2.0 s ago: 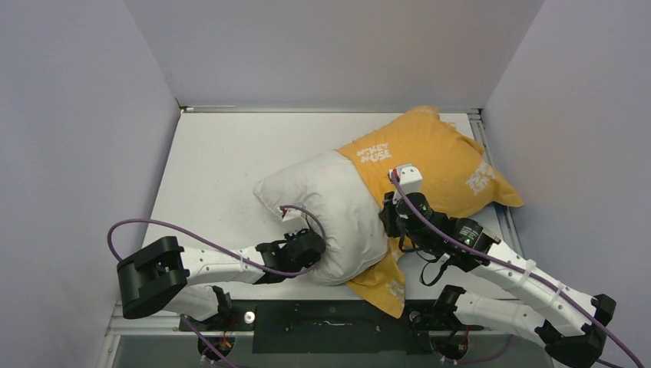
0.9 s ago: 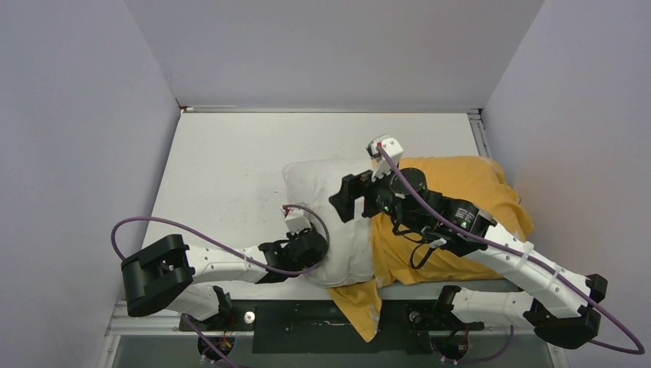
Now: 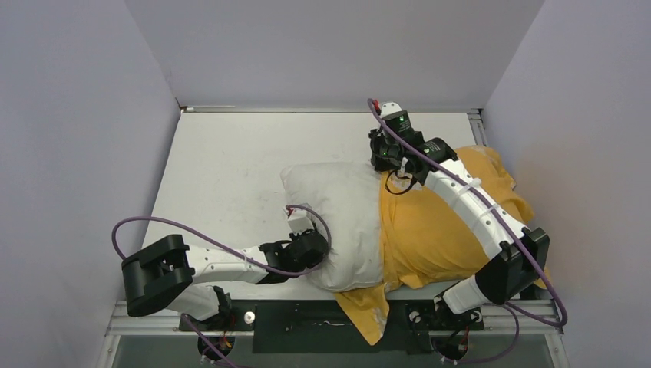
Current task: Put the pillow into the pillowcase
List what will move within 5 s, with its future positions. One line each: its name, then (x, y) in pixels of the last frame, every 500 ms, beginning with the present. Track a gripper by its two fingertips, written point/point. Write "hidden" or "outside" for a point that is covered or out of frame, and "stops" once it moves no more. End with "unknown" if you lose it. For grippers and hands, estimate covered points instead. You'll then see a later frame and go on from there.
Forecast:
white pillow: (381, 222) (371, 206) (316, 183) (310, 182) (307, 178) (305, 178) (305, 179) (310, 179) (321, 178) (330, 177) (330, 176)
orange pillowcase: (446, 224) (429, 178) (307, 139) (296, 141) (294, 138) (293, 137) (293, 137) (293, 138) (292, 141) stops
robot's left gripper: (325, 243)/(328, 242) (331, 246)/(334, 246) (344, 245)/(346, 245) (347, 236)/(354, 235) (344, 238)/(365, 238) (276, 248)/(303, 244) (252, 238)/(281, 233) (272, 228)/(293, 225) (321, 214)/(343, 214) (263, 218)/(288, 209) (300, 218)/(310, 214)
robot's right gripper: (371, 162)/(373, 161) (324, 181)/(326, 181) (289, 212)/(290, 211) (302, 230)/(326, 211) (335, 219)/(363, 208) (321, 242)/(345, 231) (326, 244)/(349, 234) (327, 249)/(350, 237) (337, 247)/(361, 233) (349, 243)/(375, 232) (336, 251)/(361, 241)

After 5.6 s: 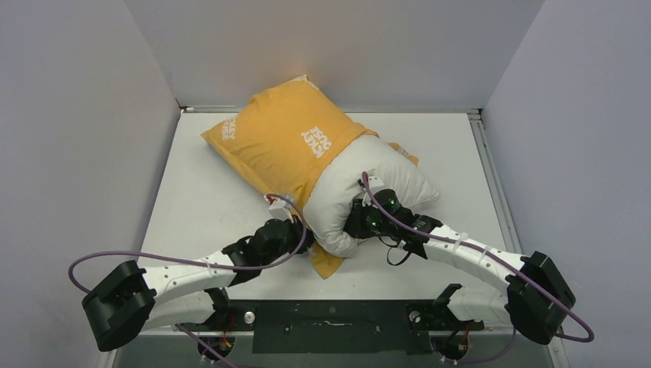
white pillow: (329, 176) (303, 181) (277, 186) (267, 189) (267, 190) (266, 191) (264, 195) (262, 196) (265, 199) (269, 203) (265, 214)
orange pillowcase: (290, 145) (257, 165) (224, 185) (210, 194) (211, 196) (211, 198) (210, 202) (210, 203) (213, 205) (216, 205) (201, 217)
robot's left gripper: (317, 236)/(318, 236) (320, 257)/(322, 258) (315, 256)/(336, 264) (258, 204)/(283, 201) (273, 193)/(276, 193) (299, 200)/(301, 201) (311, 199)/(332, 207) (252, 180)/(280, 179) (259, 177)/(262, 177) (341, 201)/(343, 202) (328, 200)/(329, 201)
robot's right gripper: (342, 227)/(345, 227) (324, 217)/(326, 217) (320, 211)/(322, 211) (320, 215)/(322, 215) (319, 216)/(321, 216) (321, 218)/(323, 218) (317, 220)/(319, 220) (320, 223)/(322, 223) (321, 224)/(322, 223) (321, 225)/(322, 225) (332, 231)/(345, 227)

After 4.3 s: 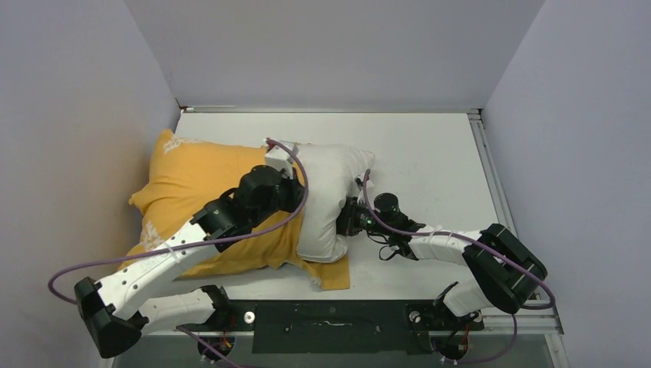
white pillow: (270, 203) (267, 203) (268, 219) (274, 222) (280, 225) (271, 227) (275, 230) (294, 227) (296, 218) (290, 206) (287, 200)
orange pillowcase: (219, 209) (212, 195) (206, 223) (218, 225) (229, 226) (212, 220) (214, 220) (244, 212) (253, 197) (251, 180) (248, 171)
robot's left gripper: (307, 191)/(309, 191) (356, 210)/(358, 211) (300, 201)/(302, 201) (307, 204)/(309, 204) (339, 215)/(341, 216) (349, 224)/(351, 225) (350, 230)/(352, 231) (361, 197)/(363, 197) (372, 201)/(373, 201) (268, 215)/(293, 214) (256, 257)/(275, 253)
robot's right gripper: (322, 224)/(324, 224) (324, 230)/(327, 229) (364, 204)/(383, 202) (353, 200)/(363, 209) (316, 216)/(317, 217) (291, 223)/(292, 224) (295, 225)/(296, 226) (329, 223)/(331, 223) (327, 218)/(330, 218) (321, 221)/(324, 221) (318, 221)/(320, 221)

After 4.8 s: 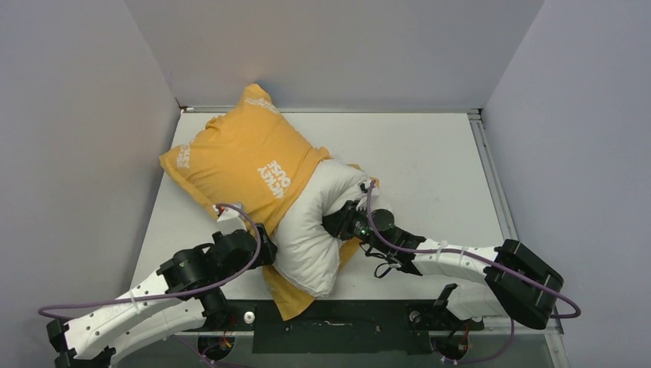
white pillow: (287, 200) (286, 200) (283, 207) (282, 210) (273, 222) (267, 230) stops
orange pillowcase: (250, 171) (242, 171) (226, 191) (218, 201) (211, 225) (205, 243) stops
robot's left gripper: (248, 252)/(275, 248) (276, 253)/(278, 253) (294, 266)/(306, 269) (281, 250)/(287, 250) (300, 263)/(302, 264) (322, 291)/(323, 293) (305, 228)/(330, 245) (251, 168)/(284, 165) (272, 170)/(276, 169) (292, 159)/(294, 159) (249, 158)/(277, 155)
robot's right gripper: (318, 220)/(321, 220) (320, 218)/(322, 218) (322, 212)/(333, 212) (343, 217)/(366, 214) (325, 248)/(328, 248) (304, 248)/(306, 248) (311, 240)/(326, 237) (340, 200)/(357, 202) (327, 198)/(341, 201) (326, 196)/(328, 197) (321, 202)/(323, 202)

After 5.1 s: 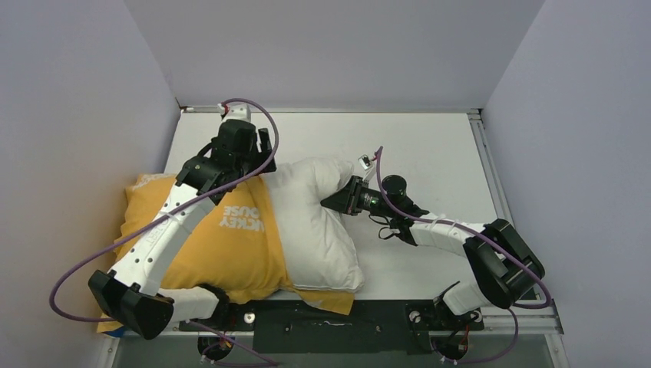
white pillow: (271, 228) (272, 229) (272, 228) (270, 227) (257, 209) (252, 202) (254, 202) (250, 196) (247, 193) (246, 194) (266, 202)
orange pillowcase: (201, 242) (202, 238) (201, 232) (213, 211) (201, 191) (195, 183) (195, 183) (197, 185) (197, 187) (197, 188) (209, 189)
robot's left gripper: (242, 164)/(270, 160) (261, 170)/(263, 169) (263, 161)/(265, 161) (305, 174)/(307, 175) (377, 200)/(379, 201) (308, 190)/(340, 198) (295, 220)/(324, 234) (288, 212)/(291, 212) (264, 191)/(268, 191) (267, 197)/(272, 198) (299, 197)/(327, 210)
robot's right gripper: (321, 203)/(322, 203) (320, 205)/(322, 205) (319, 205)/(320, 205) (311, 211)/(312, 210) (295, 210)/(296, 210) (308, 208)/(318, 207) (347, 196)/(363, 197) (344, 231)/(360, 236) (311, 223)/(318, 231) (304, 237)/(304, 237) (335, 217)/(336, 217)

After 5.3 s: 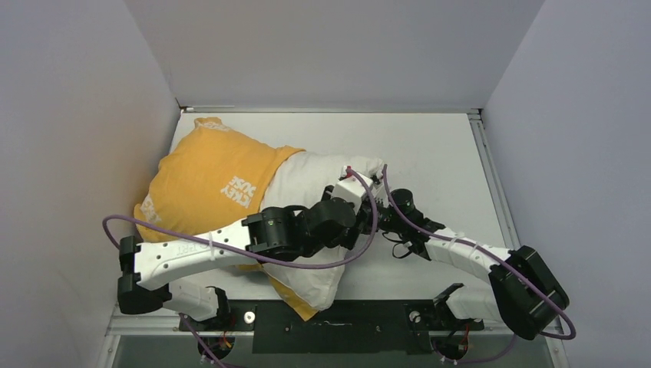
white pillow: (279, 207) (274, 201) (265, 197) (258, 197) (258, 197) (258, 197) (264, 198) (279, 202) stops
orange pillowcase: (217, 190) (221, 190) (216, 181) (207, 174) (207, 174) (207, 174) (212, 174) (223, 174) stops
robot's left gripper: (343, 214)/(359, 224) (316, 190)/(318, 191) (291, 198)/(294, 198) (289, 188)/(291, 188) (285, 190)/(302, 192) (284, 191)/(312, 196) (311, 210)/(338, 220) (356, 223)/(380, 246) (351, 210)/(380, 226) (347, 206)/(370, 216) (345, 209)/(347, 210)
robot's right gripper: (339, 223)/(340, 223) (369, 192)/(370, 192) (397, 138)/(397, 136) (365, 223)/(375, 226) (356, 213)/(372, 217) (330, 196)/(339, 197) (342, 192)/(343, 192) (354, 182)/(355, 182) (358, 179)/(359, 179) (359, 178)/(360, 179) (365, 182)/(383, 179)

